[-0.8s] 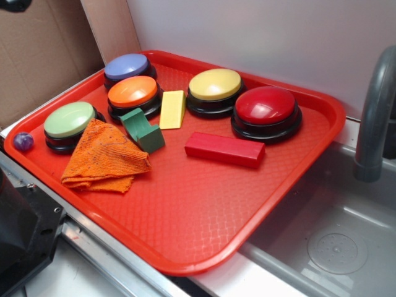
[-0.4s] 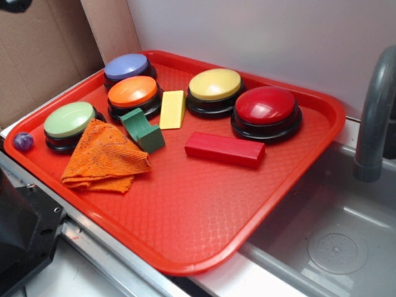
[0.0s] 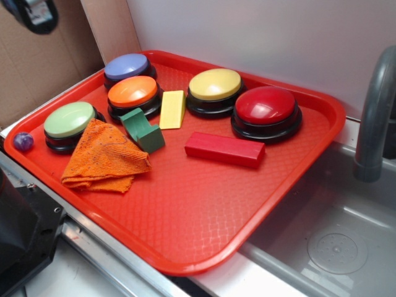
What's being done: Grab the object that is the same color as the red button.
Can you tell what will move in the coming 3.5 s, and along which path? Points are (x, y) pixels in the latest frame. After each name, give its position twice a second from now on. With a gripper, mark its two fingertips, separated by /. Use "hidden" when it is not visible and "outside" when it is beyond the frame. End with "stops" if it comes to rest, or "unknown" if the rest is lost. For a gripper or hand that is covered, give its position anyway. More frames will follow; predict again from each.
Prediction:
red rectangular block: (225, 149) (225, 149) (225, 149) (225, 149) (224, 149) (225, 150) (208, 130) (191, 110)
robot's right gripper: (25, 4)/(45, 15) (105, 37)/(113, 58) (176, 81)/(175, 109) (200, 101)/(194, 132) (209, 127)/(204, 157) (215, 135)/(210, 160) (203, 134)/(204, 154) (166, 88)/(178, 104)

